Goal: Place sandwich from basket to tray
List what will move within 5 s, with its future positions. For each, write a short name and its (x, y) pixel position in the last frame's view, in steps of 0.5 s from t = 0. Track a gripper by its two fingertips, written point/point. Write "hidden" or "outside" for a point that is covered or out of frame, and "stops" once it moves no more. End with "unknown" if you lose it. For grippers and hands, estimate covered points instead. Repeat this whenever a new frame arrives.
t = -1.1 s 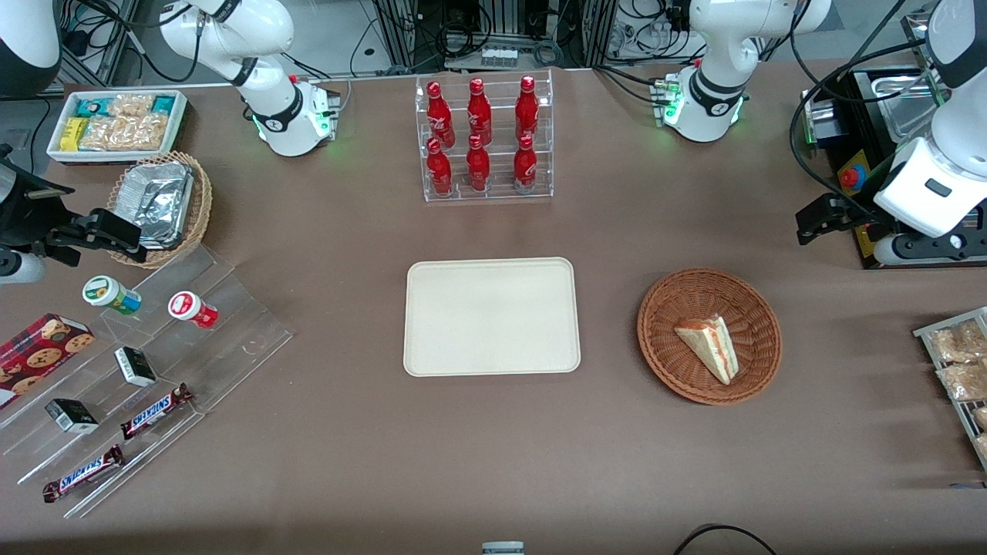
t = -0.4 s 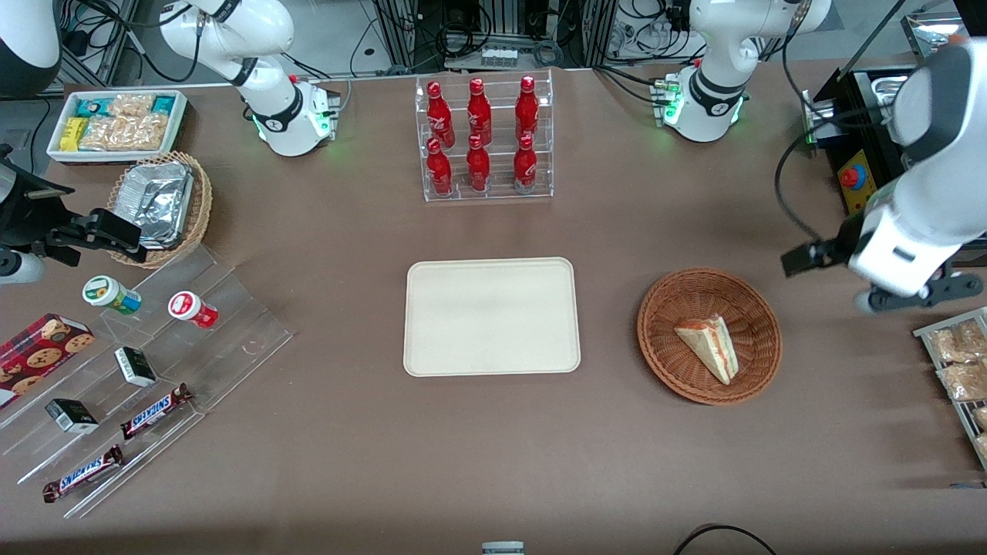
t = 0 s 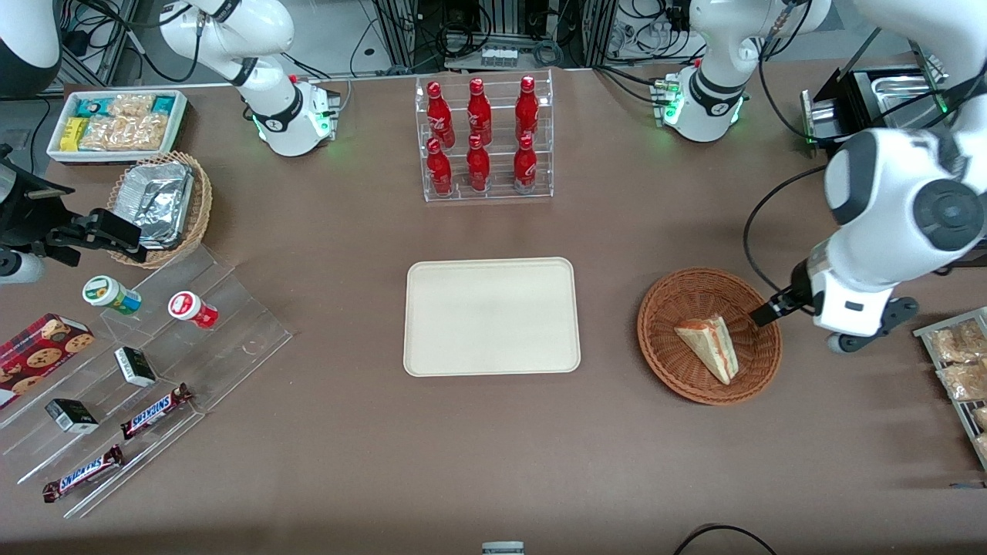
triangular sandwich: (709, 345) (709, 345) (709, 345) (709, 345) (714, 344) (664, 333) (573, 317) (519, 328) (513, 328) (510, 321) (510, 321)
gripper: (758, 317)/(799, 292) (731, 336)/(761, 308) (707, 342)/(737, 316) (696, 342)/(726, 316) (707, 343)/(718, 333) (687, 308)/(693, 304) (565, 284)/(571, 282) (512, 307)/(518, 306) (508, 308)/(514, 308) (503, 302)/(514, 301) (500, 287)/(543, 282)

